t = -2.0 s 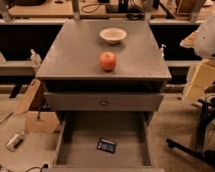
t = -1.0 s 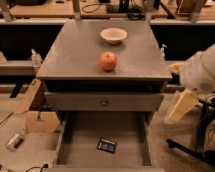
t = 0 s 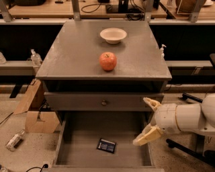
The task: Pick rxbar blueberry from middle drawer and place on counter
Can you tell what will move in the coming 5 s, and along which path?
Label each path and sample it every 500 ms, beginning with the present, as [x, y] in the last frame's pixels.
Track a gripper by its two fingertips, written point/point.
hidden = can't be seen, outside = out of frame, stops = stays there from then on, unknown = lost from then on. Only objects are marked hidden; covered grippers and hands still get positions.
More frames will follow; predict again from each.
robot gripper with yellow fingers: [134, 143]/[144, 99] [134, 143]/[144, 98] [129, 147]/[139, 105] [119, 155]/[128, 119] [114, 159]/[123, 125] [111, 158]/[119, 126] [107, 157]/[115, 127] [106, 158]/[114, 128] [106, 160]/[114, 131] [105, 161]/[114, 132] [105, 155]/[112, 135]

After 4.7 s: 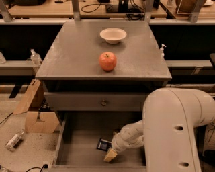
dark blue rxbar blueberry: [106, 146] [107, 144] [108, 144] [108, 144] [106, 142] [102, 139] [98, 131] [94, 118] [88, 100] [81, 91] [80, 76]
robot gripper with yellow fingers: [105, 161]/[114, 132] [106, 152]/[111, 136] [106, 149]/[110, 138] [107, 149]/[111, 138] [106, 148]/[108, 136] [102, 146]/[104, 133] [98, 139]/[100, 124] [94, 126]/[96, 110] [87, 109]/[90, 93] [80, 101]/[84, 85] [79, 84]/[83, 70]

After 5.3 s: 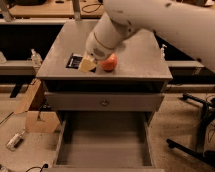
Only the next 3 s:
dark blue rxbar blueberry: [81, 63] [78, 50] [72, 32] [67, 31] [64, 40] [65, 48] [65, 56]
robot gripper with yellow fingers: [80, 70]/[84, 57] [76, 56]/[80, 44] [70, 36]/[74, 26] [65, 36]/[69, 26] [63, 44]/[67, 35] [61, 48]/[70, 32] [59, 51]/[74, 30]

